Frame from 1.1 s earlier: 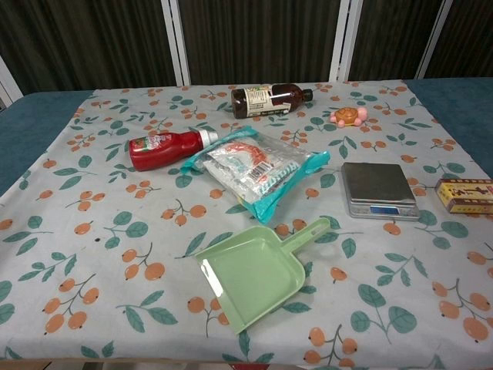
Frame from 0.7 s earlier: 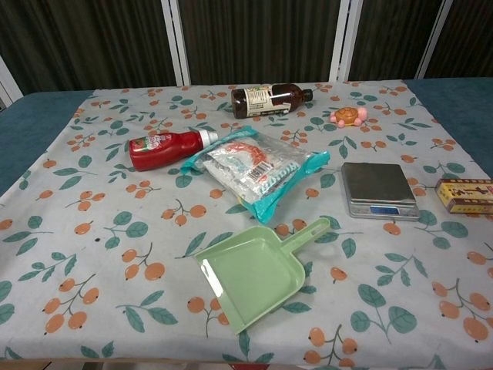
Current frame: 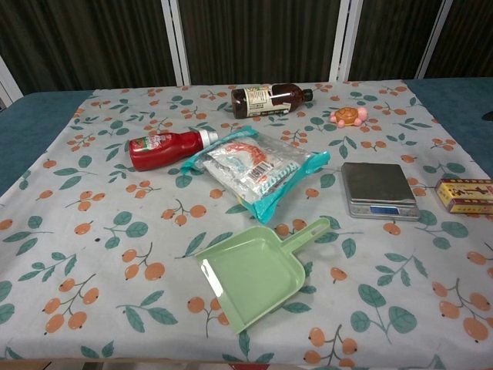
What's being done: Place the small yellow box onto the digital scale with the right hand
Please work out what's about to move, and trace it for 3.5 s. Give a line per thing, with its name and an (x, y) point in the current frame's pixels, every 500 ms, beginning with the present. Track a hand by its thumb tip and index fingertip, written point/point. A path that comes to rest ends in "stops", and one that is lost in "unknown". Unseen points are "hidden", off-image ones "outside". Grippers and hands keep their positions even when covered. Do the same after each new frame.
small yellow box: (473, 196) (471, 193) (470, 183) (461, 161) (426, 151) (396, 170) stops
right robot hand: (491, 185)/(482, 118) (471, 208)/(454, 147) (462, 205)/(454, 161) (443, 175)/(448, 139) (412, 160)/(411, 119) (413, 171)/(399, 115) (451, 161)/(433, 78) outside

